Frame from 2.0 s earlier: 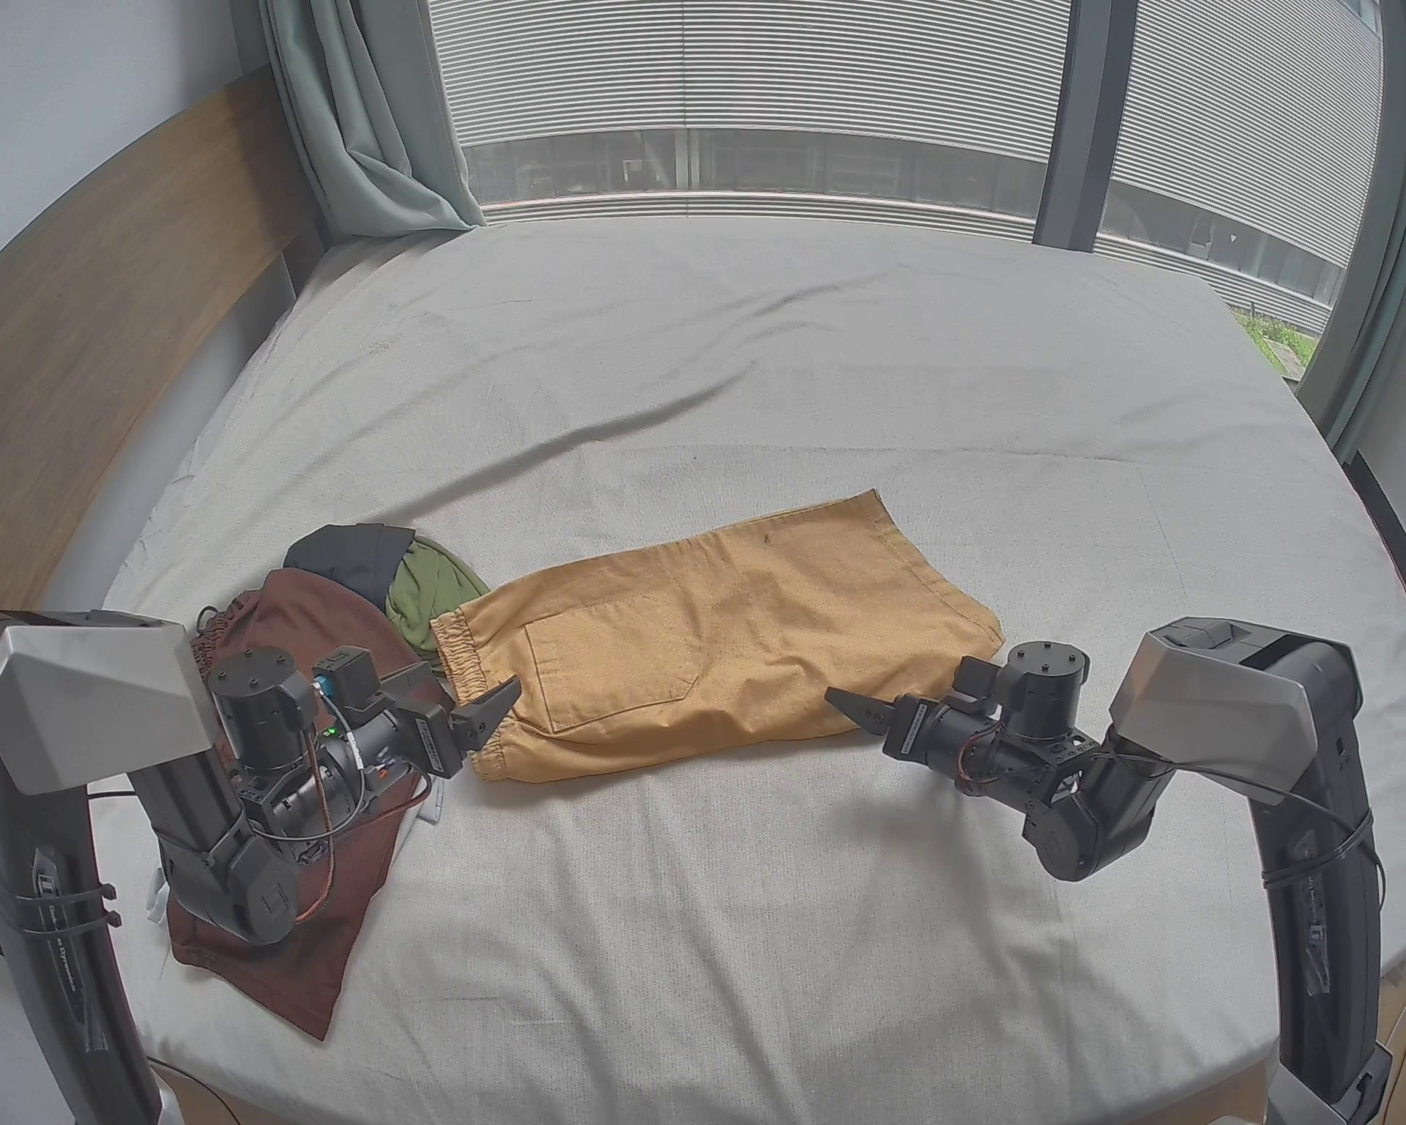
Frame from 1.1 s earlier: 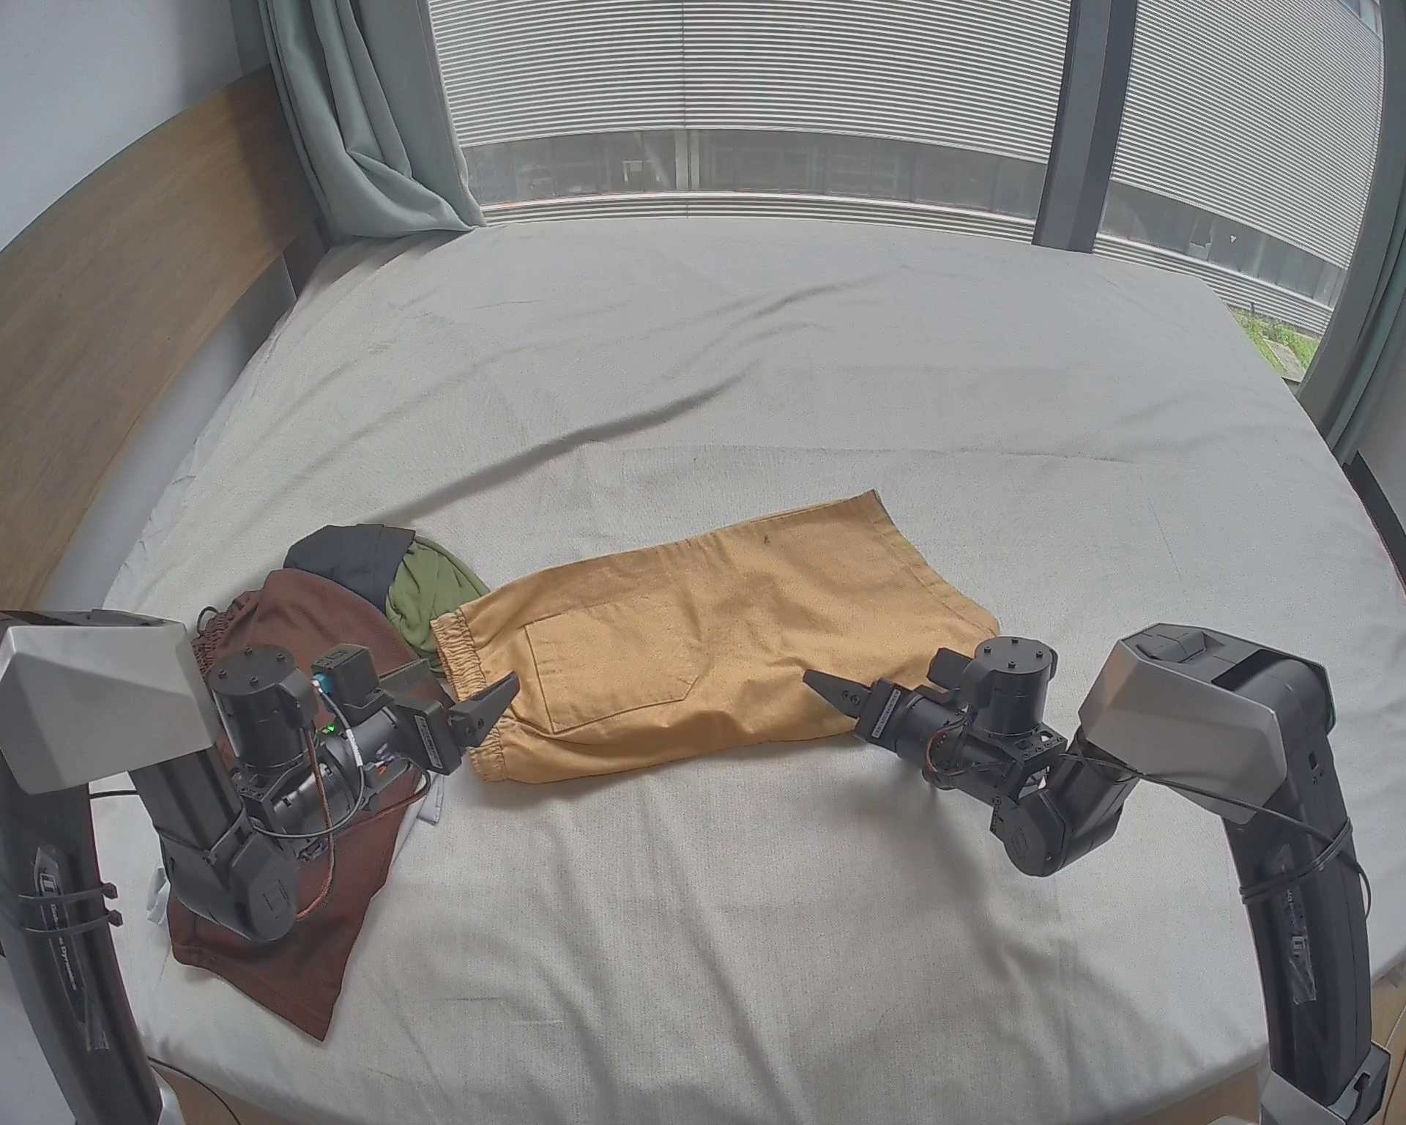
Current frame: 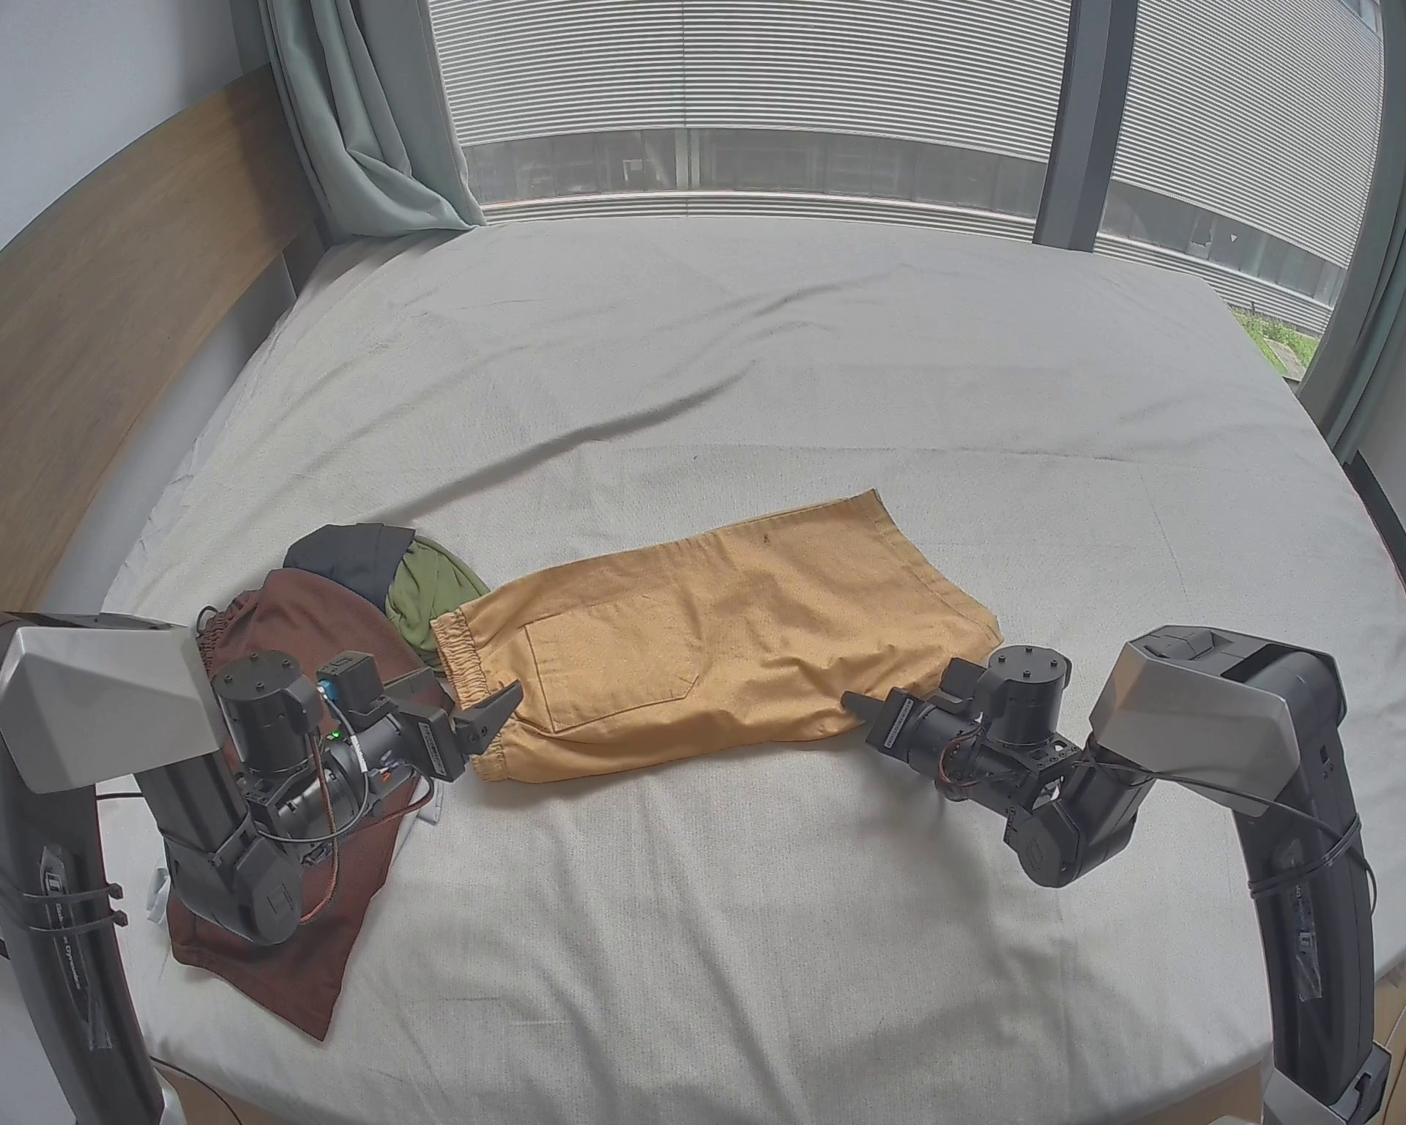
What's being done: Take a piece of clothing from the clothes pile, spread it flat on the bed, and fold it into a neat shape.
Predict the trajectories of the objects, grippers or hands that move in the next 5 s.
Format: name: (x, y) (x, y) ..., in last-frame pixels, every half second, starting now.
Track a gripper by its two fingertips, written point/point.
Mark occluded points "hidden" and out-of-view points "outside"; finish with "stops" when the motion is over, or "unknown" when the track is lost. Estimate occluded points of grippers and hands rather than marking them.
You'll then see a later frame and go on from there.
tan shorts: (723, 642) (735, 656) (761, 704) (777, 738) stops
robot's left gripper: (434, 676)/(519, 691) (434, 676)/(519, 691) (434, 675)/(518, 690) (446, 659)/(522, 657) (453, 656)/(528, 657) (465, 676)/(535, 683) (467, 685)/(538, 694) (478, 700)/(548, 711) (482, 737)/(550, 742) (483, 773)/(550, 773) (503, 814)/(569, 810)
robot's right gripper: (848, 693)/(851, 694) (863, 717)/(867, 718) (893, 782)/(897, 782) (911, 831)/(918, 832) (865, 912)/(937, 906) (827, 866)/(895, 852) (870, 775)/(925, 767) (926, 699)/(975, 699) (925, 687)/(974, 688) (923, 693)/(973, 694) (917, 707)/(967, 708)

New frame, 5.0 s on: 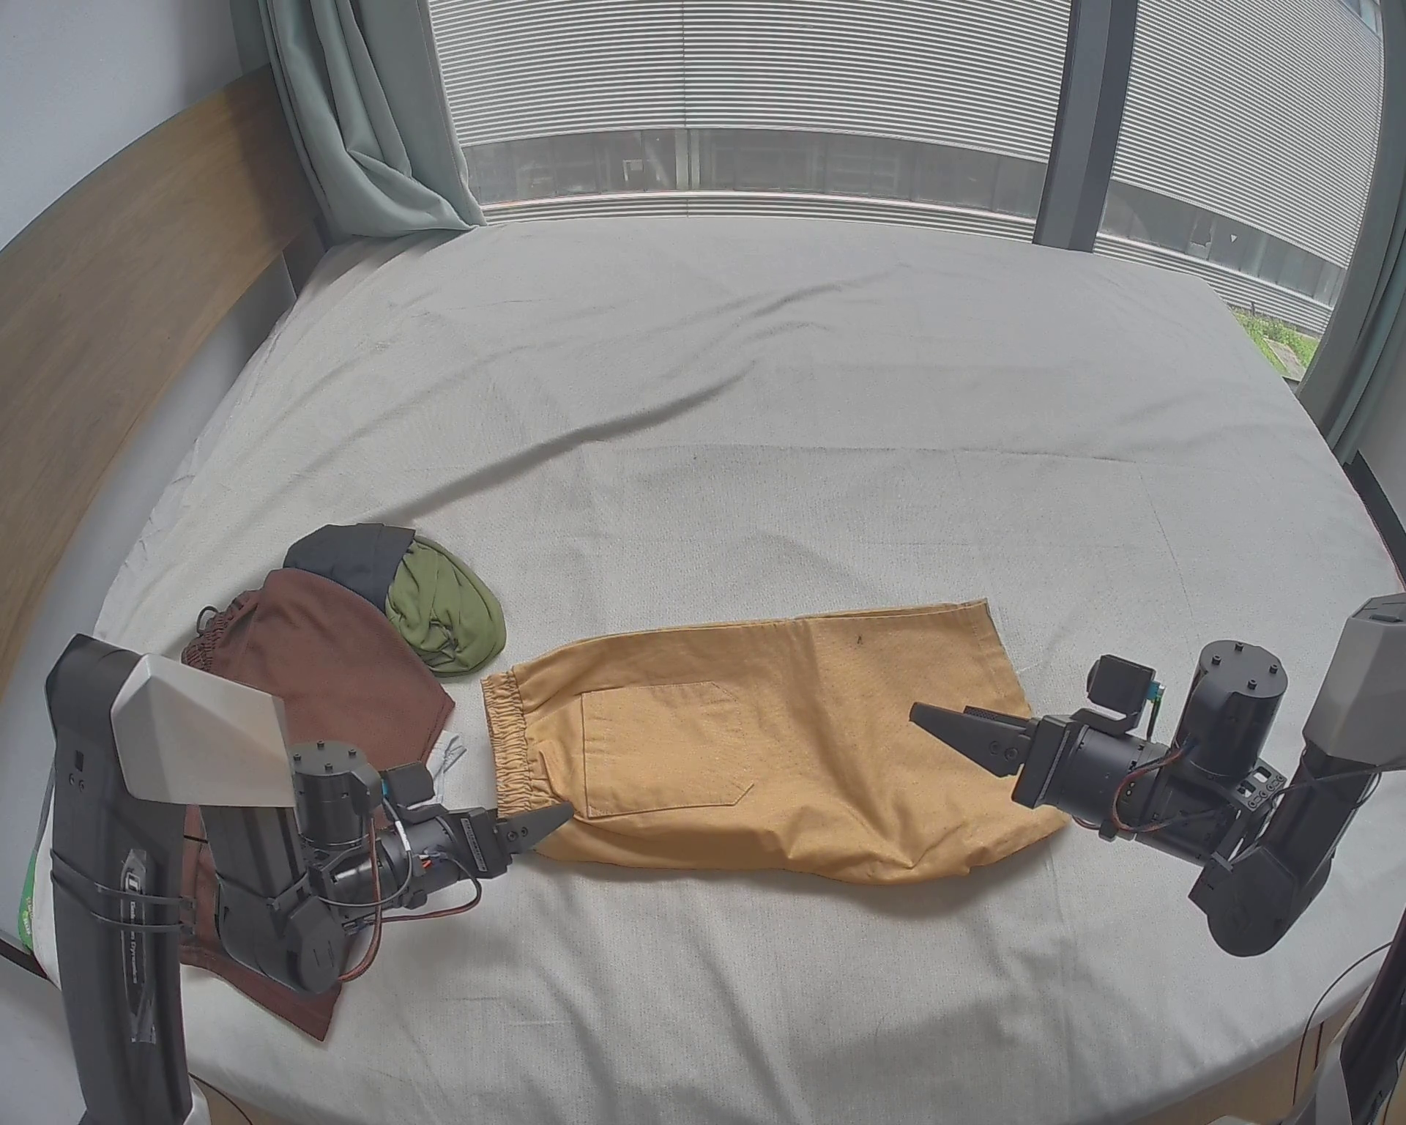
tan shorts: (780, 747) (780, 747) (780, 747) (780, 747) (775, 744) (757, 743) (722, 744) (688, 742) (660, 738) (657, 737) (689, 738)
robot's left gripper: (505, 816)/(571, 811) (535, 811)/(596, 780) (532, 782)/(592, 748) (554, 770)/(561, 767) (552, 754)/(558, 750) (522, 739)/(529, 737) (484, 722)/(490, 719) (441, 699)/(447, 696) (406, 680)/(410, 677) (422, 673)/(427, 670) (503, 664)/(509, 662)
robot's right gripper: (916, 707)/(967, 708) (916, 709)/(967, 710) (912, 714)/(963, 714) (907, 726)/(960, 724) (905, 732)/(958, 730) (902, 748)/(956, 745) (901, 750)/(956, 748) (900, 753)/(956, 748) (901, 755)/(956, 750) (902, 754)/(958, 749) (911, 745)/(966, 740)

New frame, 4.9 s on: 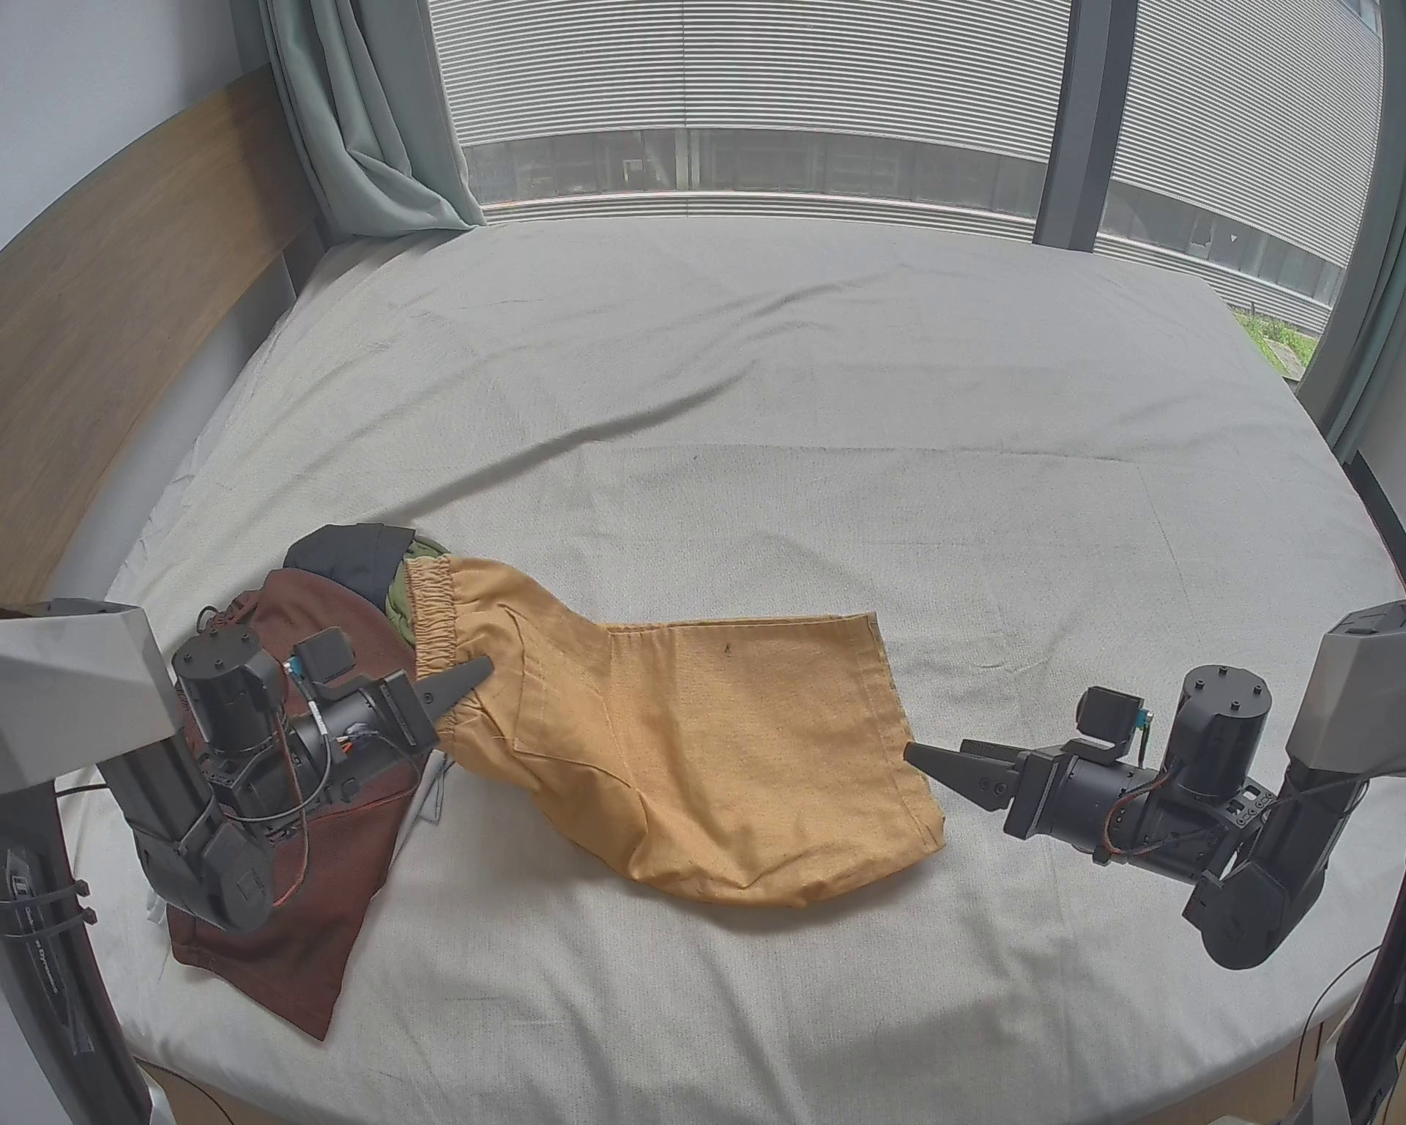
tan shorts: (683, 738) (715, 737) (739, 739) (756, 742) (767, 746) (775, 750) stops
robot's left gripper: (485, 669)/(491, 667) (563, 665)/(570, 664) (624, 680)/(631, 679) (661, 675)/(669, 674) (711, 700)/(719, 699) (751, 725)/(758, 724) (726, 726)/(790, 720) (678, 717)/(750, 712) (576, 715)/(651, 721) (444, 721)/(511, 746) (428, 763)/(496, 815)
robot's right gripper: (910, 746)/(965, 741) (910, 743)/(964, 737) (910, 742)/(965, 736) (911, 739)/(965, 733) (915, 729)/(969, 724) (917, 726)/(970, 721) (916, 728)/(969, 723) (912, 736)/(966, 730) (882, 779)/(939, 770) (863, 800)/(921, 791) (843, 805)/(903, 797)

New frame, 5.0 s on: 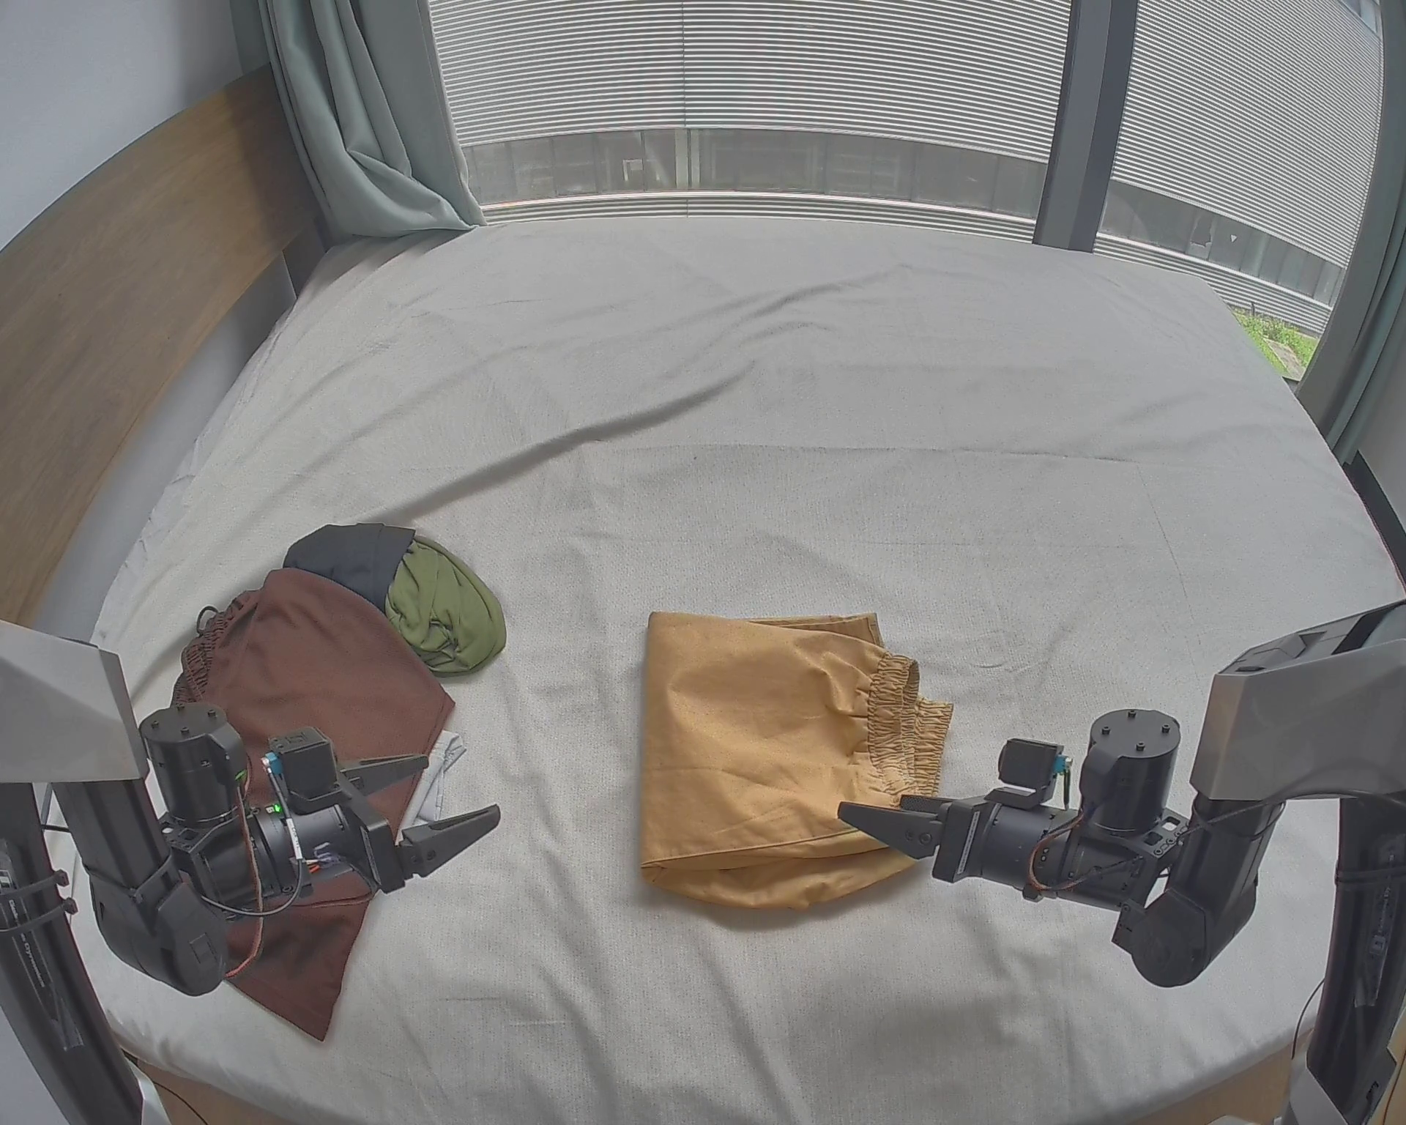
robot's left gripper: (428, 763)/(496, 815) (423, 758)/(490, 808) (421, 755)/(489, 804) (422, 752)/(489, 803) (424, 750)/(491, 801) (423, 744)/(491, 796) (422, 744)/(490, 795) (424, 745)/(491, 797) (425, 746)/(492, 798) (420, 741)/(487, 793) (416, 733)/(484, 786)
robot's right gripper: (843, 805)/(903, 797) (837, 847)/(898, 840) (854, 820)/(915, 813) (885, 799)/(945, 792) (881, 821)/(941, 817) (870, 825)/(928, 827) (832, 804)/(889, 815) (855, 810)/(865, 812) (851, 810)/(862, 812) (847, 755)/(859, 757) (842, 720)/(852, 721)

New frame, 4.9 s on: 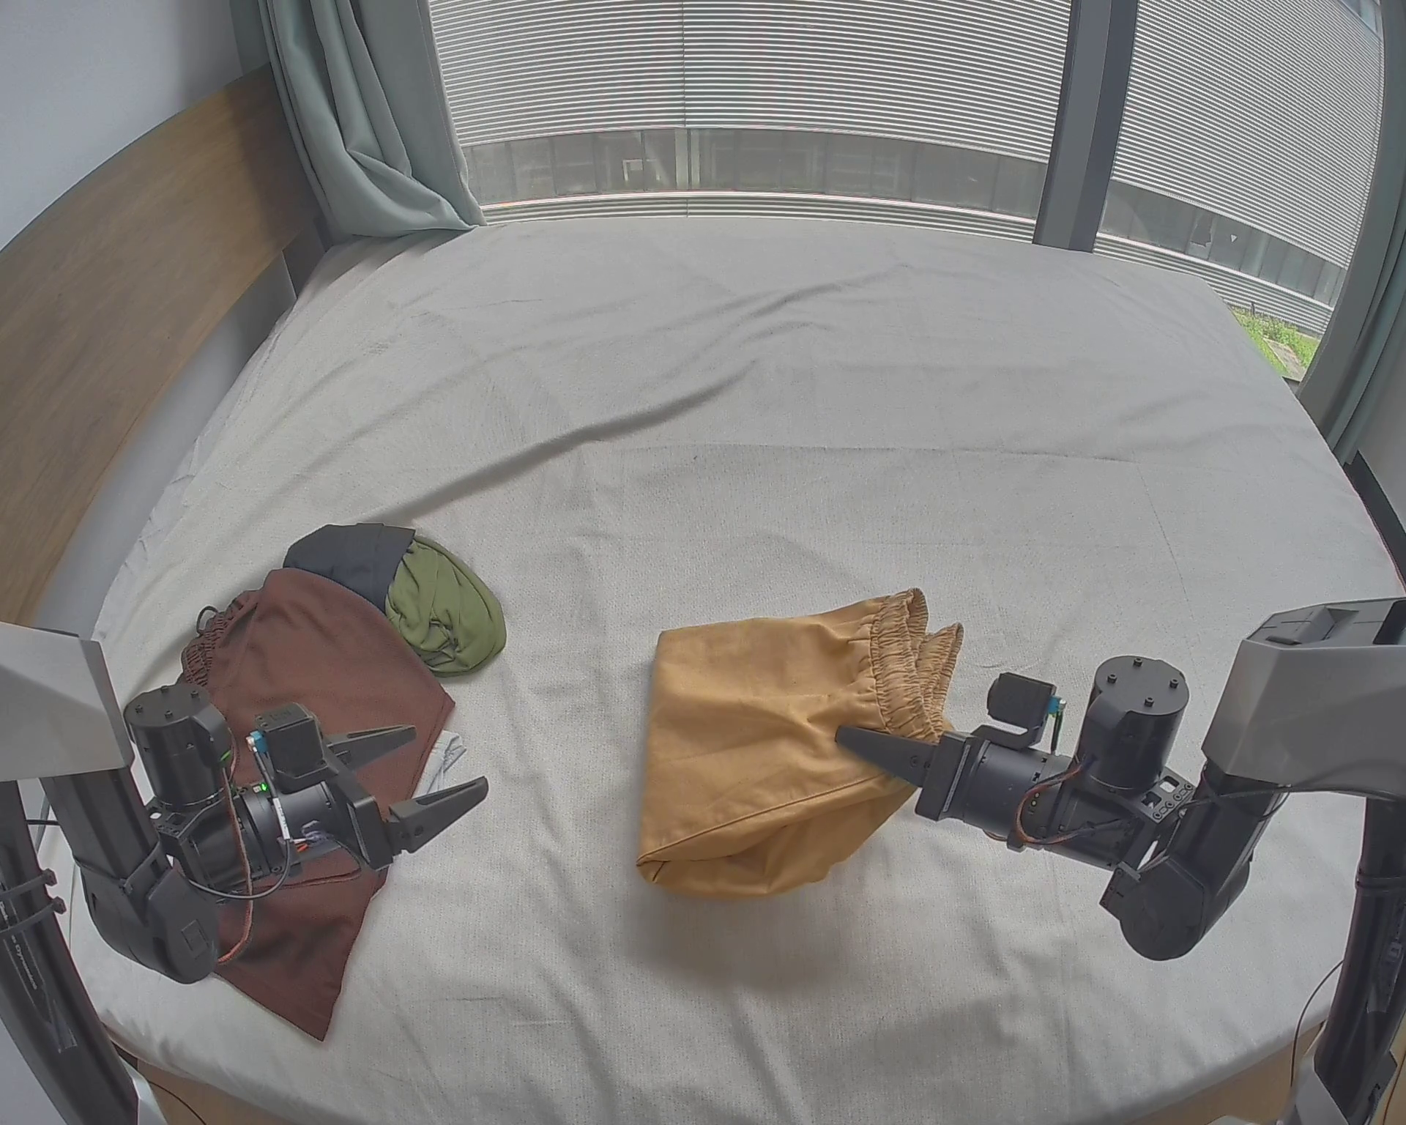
tan shorts: (784, 740) (783, 715) (781, 690) (778, 655) (768, 586) (762, 551) (764, 558) (763, 560) (758, 554) (749, 539) (756, 586)
robot's right gripper: (841, 728)/(852, 729) (843, 705)/(853, 706) (840, 676)/(849, 676) (828, 594)/(835, 595) (821, 511)/(828, 514) (807, 479)/(814, 483) (808, 486)/(815, 491) (798, 536)/(805, 541) (806, 464)/(812, 469) (789, 454)/(796, 459) (812, 564)/(819, 569)

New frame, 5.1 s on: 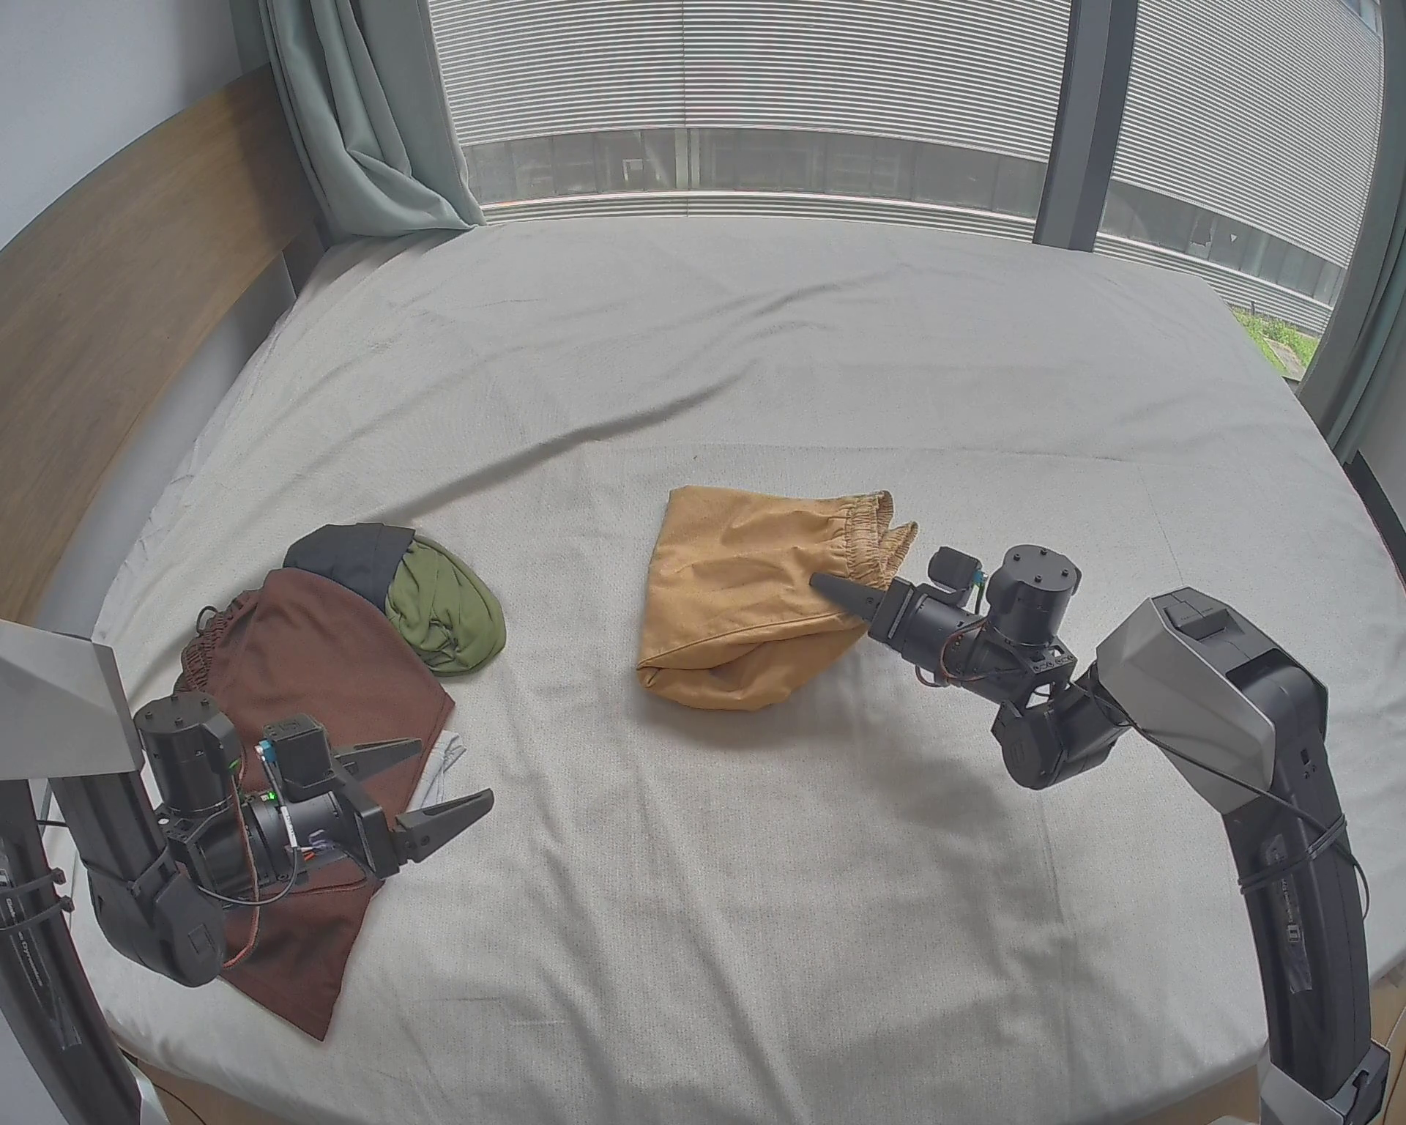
tan shorts: (760, 591) (769, 600) (780, 615) stops
robot's left gripper: (423, 747)/(490, 799) (422, 744)/(490, 796) (420, 739)/(487, 791) (415, 729)/(483, 782) (415, 726)/(483, 780) (417, 728)/(485, 782) (417, 728)/(485, 782) (418, 728)/(486, 782) (434, 725)/(503, 789) (502, 756)/(570, 854) (542, 808)/(625, 974)
robot's right gripper: (817, 576)/(824, 580) (826, 596)/(835, 602) (834, 645)/(875, 657) (857, 730)/(905, 720) (831, 698)/(876, 683) (799, 573)/(841, 574) (781, 623)/(824, 624) (781, 654)/(824, 654) (802, 602)/(847, 603) (923, 641)/(977, 612) (1194, 711)/(1229, 642)

